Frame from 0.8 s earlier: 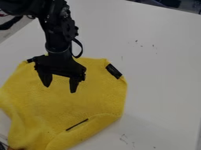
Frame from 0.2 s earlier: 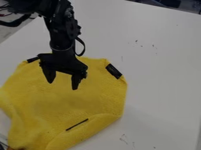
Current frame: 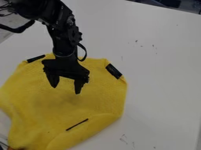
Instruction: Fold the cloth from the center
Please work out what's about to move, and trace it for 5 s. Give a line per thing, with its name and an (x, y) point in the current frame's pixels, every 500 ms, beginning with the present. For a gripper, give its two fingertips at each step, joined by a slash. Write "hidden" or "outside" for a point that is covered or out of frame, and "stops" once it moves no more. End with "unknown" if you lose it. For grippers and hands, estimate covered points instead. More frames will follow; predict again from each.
yellow cloth: (61, 101) (61, 99) (62, 97) (62, 97) (64, 95) (71, 89) (78, 84) (79, 84) (80, 84) (80, 85) (80, 90)
black robot gripper: (54, 88)/(78, 94) (63, 85)/(84, 89) (73, 71)/(92, 75) (80, 64)/(96, 68) (86, 62)/(94, 65) (96, 58)/(101, 60) (104, 55)/(109, 57) (105, 55)/(113, 57) (106, 56)/(123, 60) (107, 56)/(124, 61) (107, 56)/(127, 63)

